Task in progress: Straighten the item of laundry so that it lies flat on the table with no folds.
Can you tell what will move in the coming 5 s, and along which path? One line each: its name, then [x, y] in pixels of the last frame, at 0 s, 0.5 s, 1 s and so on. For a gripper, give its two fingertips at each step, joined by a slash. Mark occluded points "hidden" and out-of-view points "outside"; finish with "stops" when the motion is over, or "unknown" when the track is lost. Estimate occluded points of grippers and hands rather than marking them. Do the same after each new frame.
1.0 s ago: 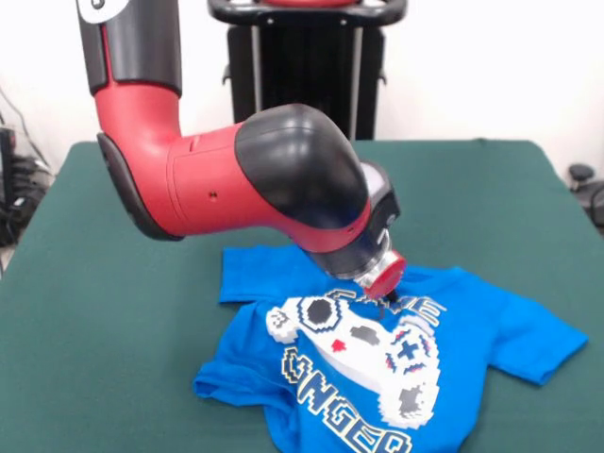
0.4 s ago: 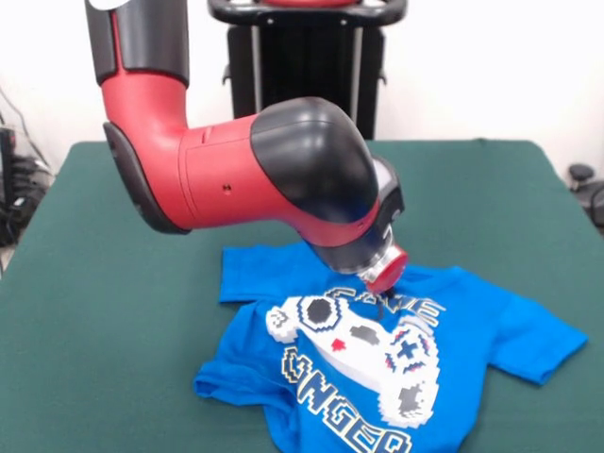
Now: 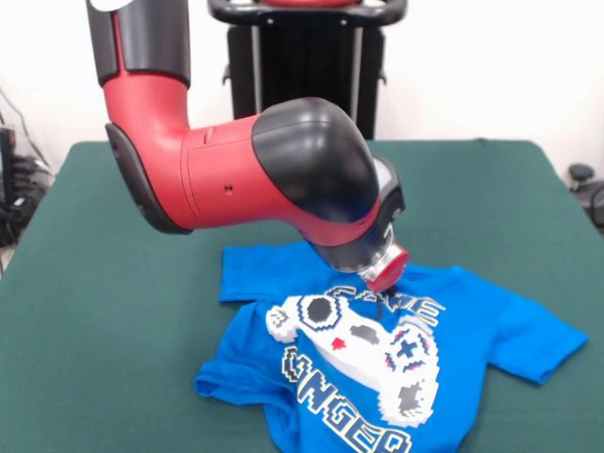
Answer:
blue printed T-shirt: [376, 344] [376, 344] [379, 339] [379, 339] [379, 339] [379, 339] [389, 329] [444, 276] [467, 243] stops
gripper: [387, 290]/[364, 269] [389, 289]/[365, 269] [393, 284]/[369, 264] [393, 284]/[369, 264] [393, 285]/[369, 264] [394, 284]/[373, 263] [408, 277]/[389, 254] [474, 236]/[453, 215] [493, 202]/[472, 182] [467, 177]/[447, 156] [458, 137]/[436, 114]

